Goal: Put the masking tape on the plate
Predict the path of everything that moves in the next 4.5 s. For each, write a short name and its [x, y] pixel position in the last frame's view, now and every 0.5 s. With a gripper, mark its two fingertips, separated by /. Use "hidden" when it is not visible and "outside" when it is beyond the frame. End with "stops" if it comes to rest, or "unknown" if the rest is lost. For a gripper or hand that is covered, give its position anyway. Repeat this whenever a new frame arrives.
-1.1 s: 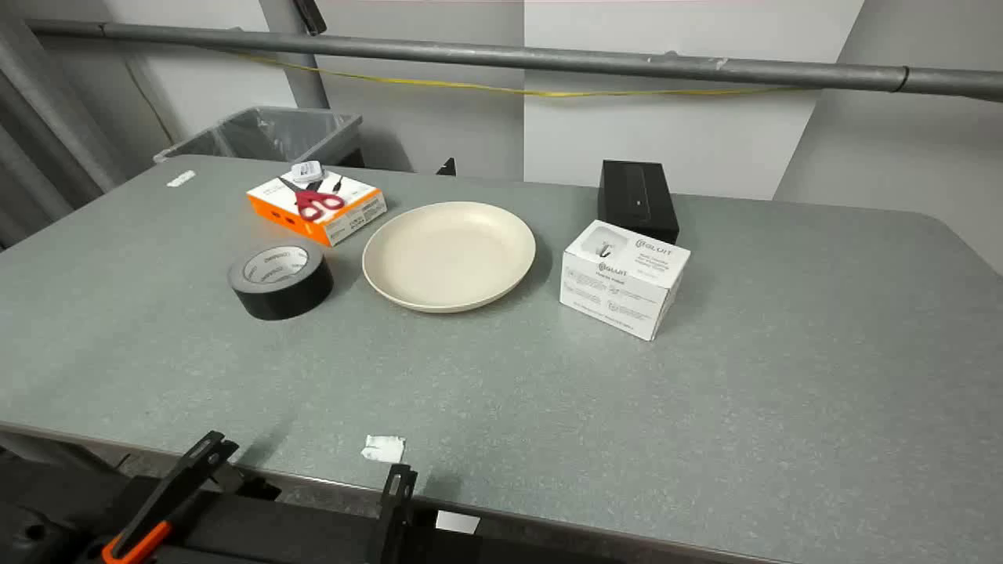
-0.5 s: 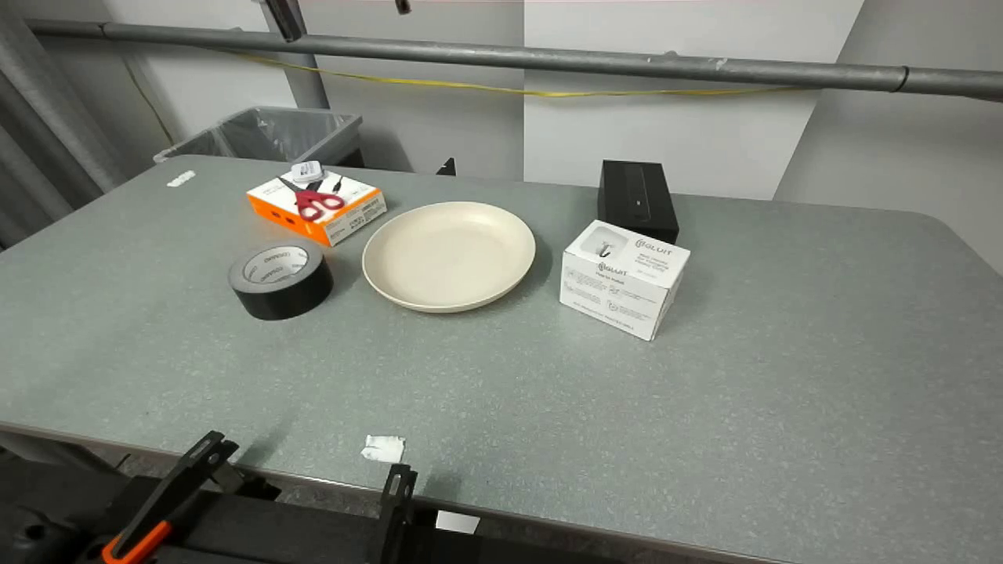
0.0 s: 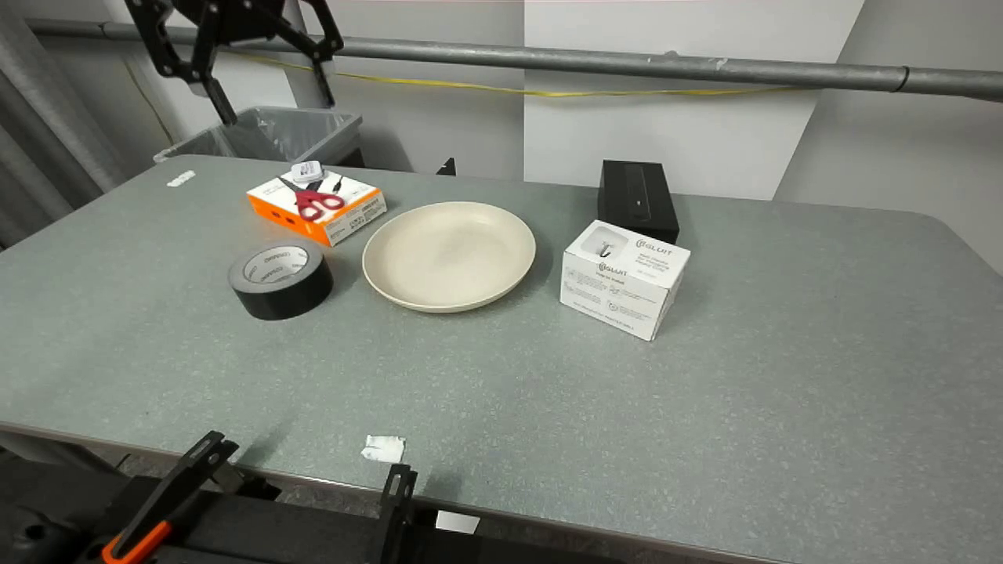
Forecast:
black tape roll: [281, 280] [281, 280] [281, 280] [280, 278] [280, 271] [279, 264] [307, 224] [401, 206] [430, 231] [436, 241]
black two-finger gripper: [232, 124]/[331, 107] [230, 134]/[329, 118] [251, 191]/[336, 183] [271, 235]/[339, 233] [285, 243]/[332, 246] [298, 252]/[325, 259] [334, 216]/[356, 227] [423, 200]/[444, 212] [447, 225]/[465, 241] [445, 232]/[477, 247]

